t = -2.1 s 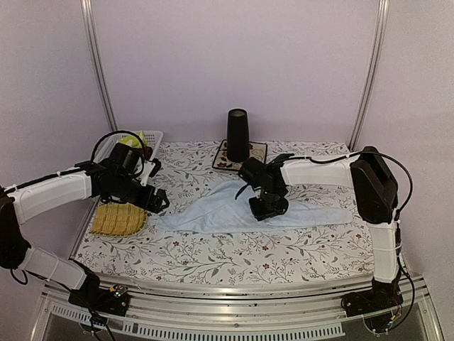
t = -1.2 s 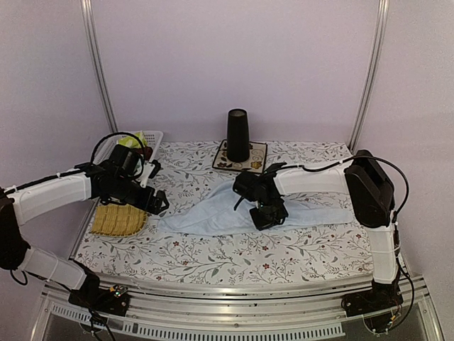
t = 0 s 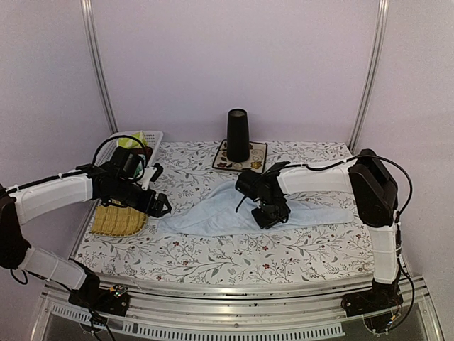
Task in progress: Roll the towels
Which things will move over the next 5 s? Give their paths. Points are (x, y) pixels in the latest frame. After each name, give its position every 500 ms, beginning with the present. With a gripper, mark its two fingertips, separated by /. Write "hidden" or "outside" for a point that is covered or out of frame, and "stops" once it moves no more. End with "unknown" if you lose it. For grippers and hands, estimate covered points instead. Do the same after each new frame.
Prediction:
light blue towel: (245, 215) (245, 214) (244, 214) (245, 215) (252, 219) (265, 226) (267, 227) (261, 222) (255, 219) (254, 223) (254, 224)
robot's left gripper: (150, 203)/(171, 210) (150, 203)/(171, 210) (151, 203)/(172, 211) (160, 199)/(180, 207) (186, 170)/(206, 175) (197, 186)/(216, 192) (209, 190)/(220, 193) (214, 188)/(214, 188) (194, 156)/(194, 156) (185, 164)/(185, 164) (186, 167)/(186, 168)
robot's right gripper: (269, 224)/(275, 221) (270, 223)/(271, 222) (284, 208)/(285, 208) (334, 228)/(334, 228) (351, 237)/(352, 237) (328, 224)/(346, 233) (329, 195)/(352, 213) (333, 212)/(353, 230) (327, 205)/(347, 220) (324, 203)/(338, 212) (322, 204)/(335, 213)

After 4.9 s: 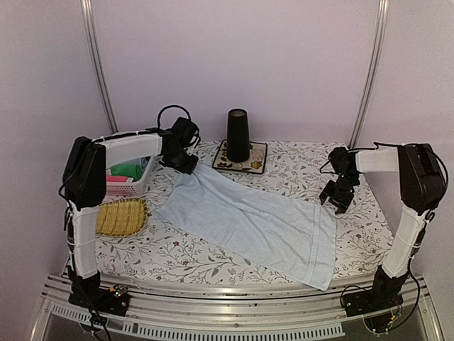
light blue towel: (254, 224) (254, 224) (267, 214) (281, 203) (284, 201) (284, 201) (284, 201) (284, 201) (284, 200) (280, 203) (279, 205)
robot's left gripper: (185, 167)/(186, 167) (187, 167)/(187, 167) (188, 160)/(200, 164) (180, 174)/(201, 183) (173, 211)/(190, 219) (180, 217)/(193, 221) (188, 215)/(192, 216) (186, 206)/(186, 206) (185, 188)/(185, 188) (179, 214)/(189, 234) (164, 163)/(186, 174)
robot's right gripper: (323, 204)/(335, 213) (329, 211)/(330, 211) (351, 171)/(352, 172) (345, 171)/(357, 177) (311, 205)/(327, 206) (317, 213)/(333, 213) (320, 222)/(336, 222) (319, 230)/(336, 229) (321, 234)/(337, 231) (326, 238)/(342, 235) (326, 210)/(350, 213)

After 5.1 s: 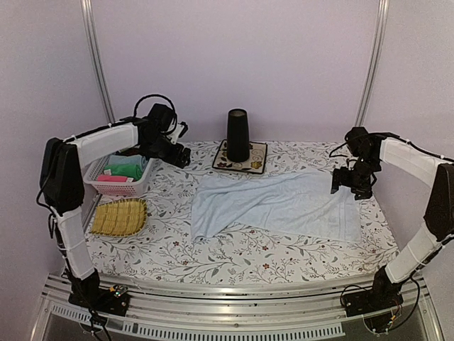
light blue towel: (279, 205) (279, 205) (279, 205) (279, 205) (279, 205) (277, 203) (276, 202) (275, 202) (274, 201) (267, 190) (263, 170)
robot's left gripper: (169, 157)/(189, 164) (189, 178)/(204, 181) (197, 175)/(209, 177) (204, 177)/(206, 177) (203, 176)/(203, 176) (200, 171)/(200, 171) (199, 169)/(199, 169) (196, 169)/(196, 169) (195, 168)/(195, 168) (186, 138)/(186, 138) (154, 119)/(154, 119)
robot's right gripper: (331, 192)/(354, 198) (346, 181)/(366, 189) (351, 182)/(369, 190) (354, 182)/(371, 189) (352, 177)/(367, 186) (350, 180)/(357, 185) (351, 177)/(362, 184) (353, 177)/(359, 182) (353, 179)/(353, 180) (355, 151)/(356, 152) (376, 136)/(376, 136)

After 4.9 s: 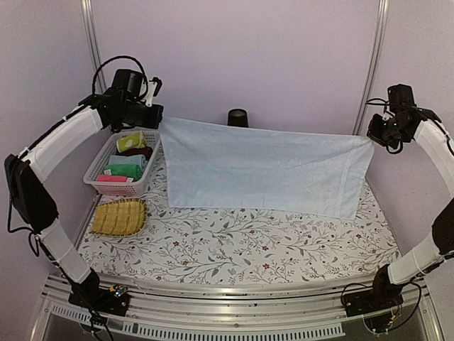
light blue towel: (264, 170) (262, 180) (265, 203) (266, 208) (265, 204) (265, 209) (266, 216) (266, 221) stops
robot's left gripper: (159, 119)/(159, 119) (132, 120)/(132, 120) (162, 155)/(162, 155) (173, 171)/(173, 171) (166, 160)/(166, 160) (162, 173)/(162, 173) (163, 188)/(163, 188) (162, 195)/(162, 195) (164, 204)/(164, 204) (161, 215)/(163, 216) (153, 202)/(174, 212)
robot's right gripper: (372, 136)/(373, 136) (397, 130)/(398, 131) (371, 163)/(372, 163) (354, 165)/(354, 165) (354, 159)/(354, 159) (361, 182)/(362, 182) (371, 189)/(372, 189) (369, 198)/(369, 198) (369, 215)/(369, 215) (365, 215)/(373, 217) (363, 212)/(374, 215)

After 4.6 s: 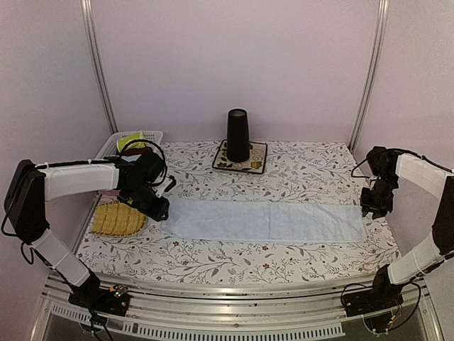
light blue towel: (263, 222) (263, 222) (263, 222) (263, 222) (265, 221) (268, 220) (267, 219) (253, 218) (239, 217) (228, 217) (226, 216)
robot's left gripper: (158, 214)/(166, 218) (154, 189)/(176, 196) (169, 188)/(185, 192) (180, 194)/(195, 200) (180, 196)/(195, 201) (180, 197)/(194, 202) (180, 197)/(194, 202) (177, 198)/(191, 204) (153, 172)/(170, 175) (141, 174)/(159, 178) (139, 173)/(157, 176)
robot's right gripper: (364, 215)/(373, 217) (361, 208)/(372, 211) (362, 215)/(372, 219) (358, 222)/(366, 225) (360, 224)/(362, 225) (362, 220)/(363, 220) (360, 204)/(360, 204) (320, 185)/(320, 185) (254, 177)/(255, 177) (221, 186)/(222, 186) (214, 183)/(214, 183)

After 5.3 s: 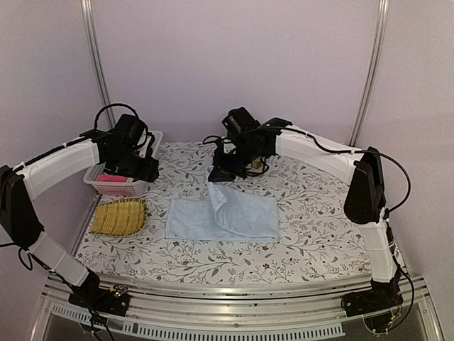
robot's left gripper: (139, 173)/(157, 176) (139, 173)/(157, 176) (138, 174)/(156, 178) (138, 174)/(155, 178) (139, 177)/(157, 180) (139, 177)/(158, 181) (153, 183)/(172, 186) (177, 208)/(191, 207) (180, 215)/(193, 214) (179, 218)/(192, 217) (182, 218)/(189, 218)
robot's right gripper: (210, 181)/(210, 181) (205, 191)/(205, 191) (200, 200)/(200, 200) (199, 196)/(199, 196) (195, 201)/(195, 201) (184, 204)/(191, 207) (207, 184)/(221, 188) (259, 181)/(274, 182) (262, 184)/(277, 185) stops

